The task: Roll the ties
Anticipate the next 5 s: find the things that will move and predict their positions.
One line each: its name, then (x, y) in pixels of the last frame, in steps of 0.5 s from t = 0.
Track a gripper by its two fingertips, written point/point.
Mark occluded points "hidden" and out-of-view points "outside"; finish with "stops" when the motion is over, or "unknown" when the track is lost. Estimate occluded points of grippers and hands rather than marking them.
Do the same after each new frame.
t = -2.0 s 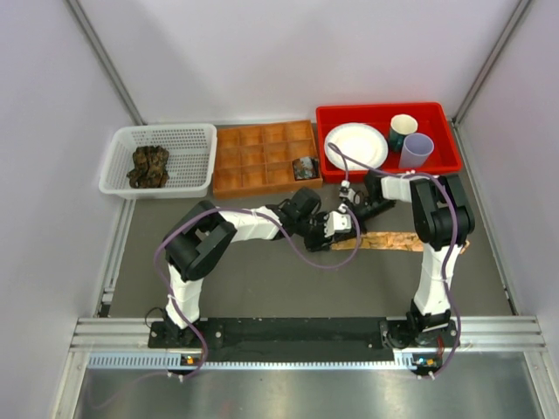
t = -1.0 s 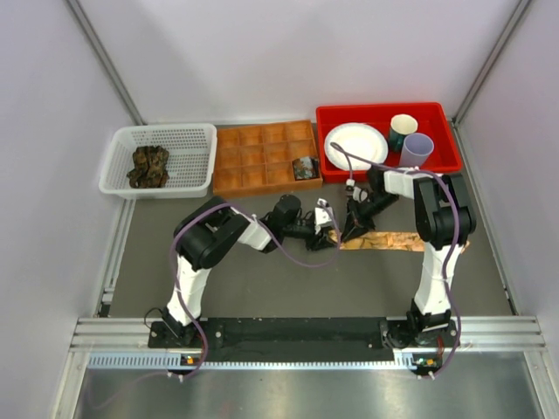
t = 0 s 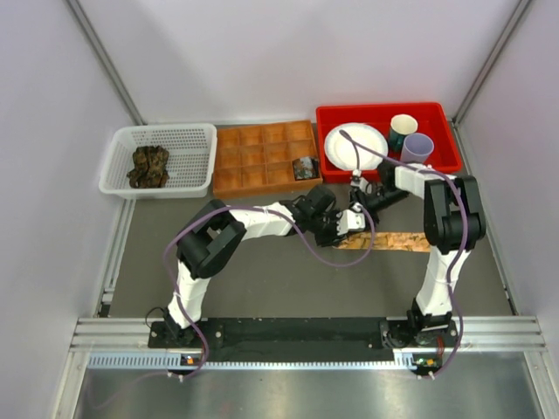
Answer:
robot's left gripper: (338, 237)/(338, 245) (338, 237)/(339, 246) (333, 227)/(336, 252) (347, 225)/(350, 248) (347, 236)/(347, 245) (345, 237)/(346, 246) (345, 237)/(345, 246) (344, 234)/(344, 249) (336, 230)/(338, 250) (347, 233)/(350, 249) (351, 235)/(353, 250)
robot's right gripper: (341, 231)/(346, 235) (345, 236)/(345, 236) (351, 238)/(351, 238) (351, 238)/(351, 238) (353, 239)/(353, 239) (352, 235)/(359, 239) (349, 240)/(349, 240) (352, 243)/(352, 243) stops

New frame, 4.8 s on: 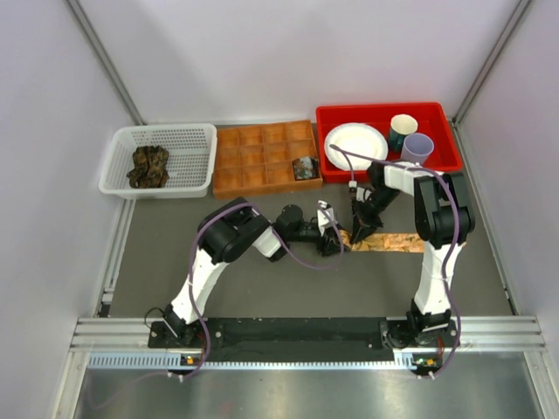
robot's left gripper: (349, 235)/(351, 249) (353, 238)/(354, 248) (350, 235)/(351, 245) (349, 235)/(350, 245) (347, 234)/(348, 244) (347, 233)/(348, 246) (350, 230)/(351, 249) (362, 232)/(362, 250) (345, 239)/(346, 248) (341, 240)/(342, 249) (340, 240)/(341, 249)
robot's right gripper: (352, 245)/(352, 245) (352, 244)/(352, 244) (352, 237)/(358, 239) (351, 223)/(358, 227) (347, 235)/(350, 237) (353, 237)/(353, 237) (366, 242)/(366, 242) (366, 243)/(366, 243) (351, 245)/(351, 245) (349, 240)/(355, 241) (346, 233)/(352, 237)

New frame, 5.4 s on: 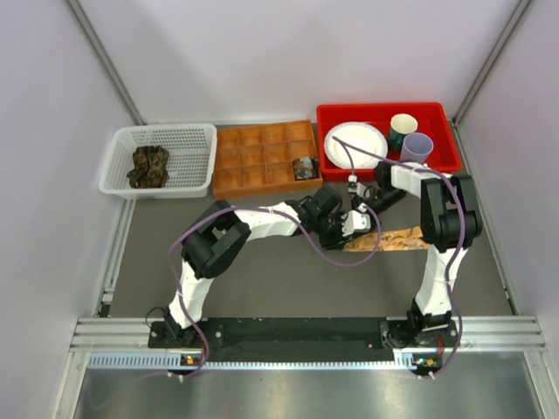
robot's left gripper: (340, 240)/(341, 249) (341, 238)/(342, 256) (346, 230)/(349, 252) (359, 233)/(361, 250) (362, 236)/(363, 248) (353, 235)/(353, 247) (350, 237)/(350, 248) (350, 236)/(350, 249) (351, 233)/(351, 254) (363, 228)/(364, 253) (365, 237)/(364, 249)
robot's right gripper: (347, 241)/(347, 241) (354, 243)/(354, 243) (362, 244)/(362, 244) (362, 245)/(362, 245) (362, 244)/(362, 244) (365, 225)/(372, 229) (352, 237)/(356, 240) (358, 241)/(358, 241) (370, 246)/(370, 246) stops

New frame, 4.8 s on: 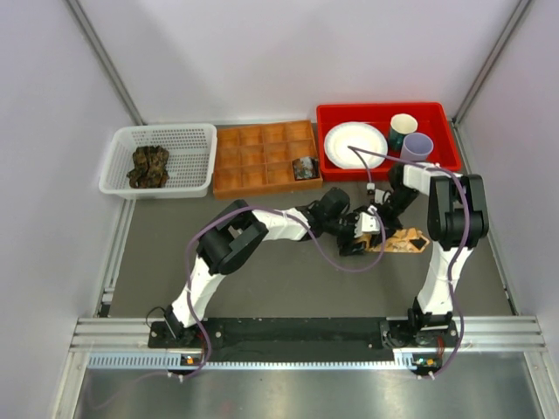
robot's left gripper: (365, 231)/(364, 253) (362, 241)/(361, 246) (357, 241)/(357, 248) (357, 241)/(357, 248) (357, 240)/(357, 248) (357, 240)/(357, 247) (357, 240)/(357, 247) (356, 240)/(356, 248) (356, 240)/(356, 248) (353, 241)/(353, 248) (347, 242)/(348, 250)
robot's right gripper: (372, 247)/(372, 247) (370, 242)/(372, 243) (396, 221)/(401, 222) (406, 223)/(414, 223) (403, 227)/(410, 228) (400, 224)/(408, 225) (406, 230)/(406, 230) (412, 227)/(412, 227) (409, 238)/(413, 238) (408, 243)/(410, 243) (405, 244)/(410, 243)

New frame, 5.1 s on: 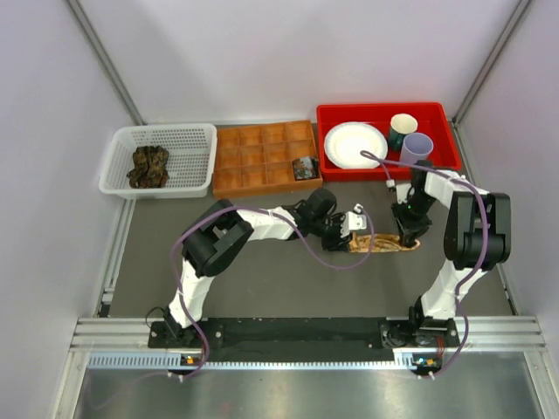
orange patterned tie: (383, 243) (381, 244) (381, 244) (381, 244) (381, 244) (375, 240) (370, 237) (366, 237) (358, 237) stops
robot's left gripper: (347, 243)/(347, 250) (346, 243)/(346, 251) (347, 243)/(346, 251) (347, 243)/(346, 251) (347, 244)/(346, 251) (340, 240)/(340, 258) (324, 233)/(328, 259) (322, 215)/(330, 241) (332, 230)/(337, 255) (341, 233)/(344, 251) (340, 239)/(341, 249)
robot's right gripper: (404, 243)/(410, 242) (404, 186)/(428, 185) (362, 225)/(373, 231) (352, 236)/(359, 239) (352, 242)/(352, 242) (355, 244)/(355, 244) (360, 242)/(360, 242) (357, 242)/(357, 242) (345, 242)/(345, 242) (344, 242)/(344, 242) (345, 239)/(348, 240)

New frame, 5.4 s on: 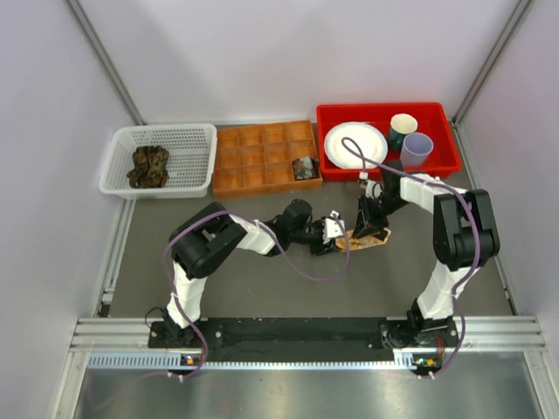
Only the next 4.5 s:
robot's left gripper: (339, 239)/(340, 250) (338, 236)/(340, 246) (337, 235)/(339, 245) (338, 235)/(339, 245) (338, 235)/(339, 245) (336, 234)/(337, 250) (345, 232)/(346, 250) (348, 227)/(348, 249) (349, 230)/(344, 254) (356, 229)/(351, 251)
robot's right gripper: (354, 237)/(356, 237) (357, 242)/(358, 242) (355, 242)/(358, 243) (343, 233)/(351, 237) (341, 239)/(341, 239) (347, 243)/(347, 243) (355, 245)/(355, 245) stops

